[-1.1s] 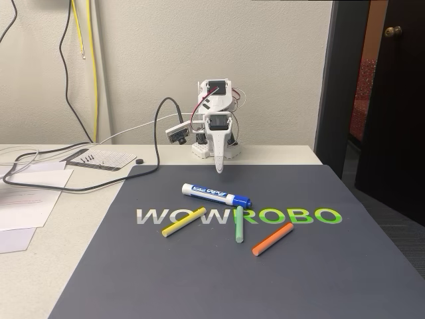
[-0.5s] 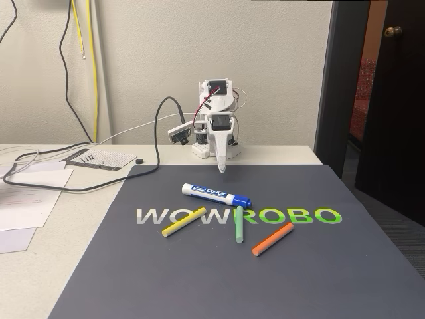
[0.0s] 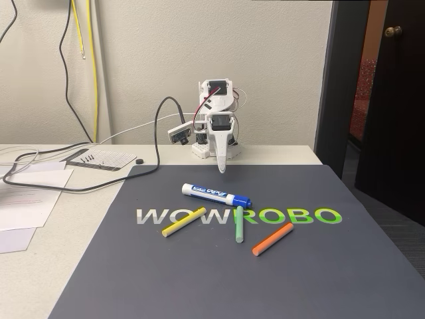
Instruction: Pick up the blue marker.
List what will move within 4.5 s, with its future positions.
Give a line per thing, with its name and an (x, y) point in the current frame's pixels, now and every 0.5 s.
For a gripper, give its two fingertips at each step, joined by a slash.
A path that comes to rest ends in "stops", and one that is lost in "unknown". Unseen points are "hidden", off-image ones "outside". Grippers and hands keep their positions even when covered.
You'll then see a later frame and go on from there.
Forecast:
blue marker: (216, 195) (216, 195) (216, 195) (216, 195) (216, 195) (219, 194) (222, 191) (228, 172) (237, 129) (236, 132)
gripper: (222, 172)/(222, 172) (222, 172)/(222, 172) (222, 172)/(222, 172) (219, 164)/(219, 163) (221, 176)/(220, 176) (219, 187)/(209, 196) (220, 193)/(211, 202) (222, 191)/(220, 194) (234, 137)/(233, 135) (235, 141)/(234, 138)

